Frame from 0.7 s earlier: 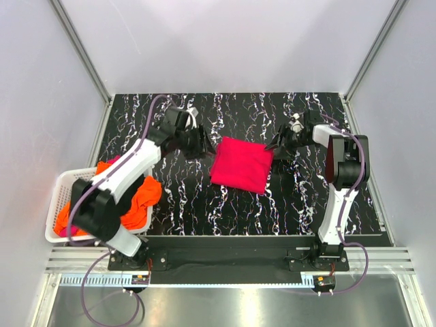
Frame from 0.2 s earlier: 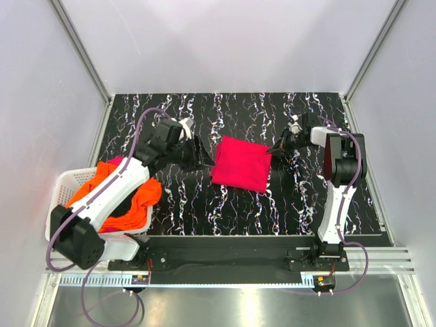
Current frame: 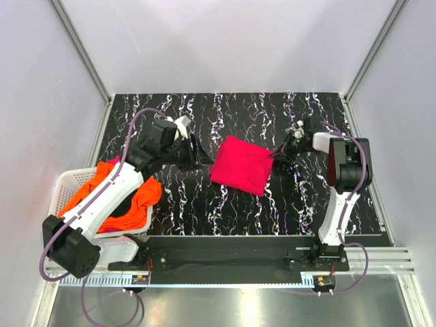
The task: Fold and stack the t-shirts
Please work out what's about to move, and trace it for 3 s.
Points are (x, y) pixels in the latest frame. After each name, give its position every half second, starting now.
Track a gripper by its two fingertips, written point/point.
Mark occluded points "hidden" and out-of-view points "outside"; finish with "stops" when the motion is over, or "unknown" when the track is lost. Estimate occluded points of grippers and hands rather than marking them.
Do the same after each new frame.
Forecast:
folded red t-shirt: (243, 166) (281, 173) (320, 186) (336, 198) (339, 201) stops
robot's left gripper: (204, 166)/(213, 163) (203, 171)/(212, 169) (203, 173)/(212, 171) (204, 172)/(213, 171) (207, 172)/(215, 170) (208, 176)/(216, 174) (203, 192)/(210, 188)
robot's right gripper: (271, 158)/(271, 158) (306, 177)/(306, 177) (349, 205)/(349, 205) (367, 215)/(367, 215) (369, 213)/(373, 221) (337, 152)/(349, 161) (260, 177)/(272, 184)

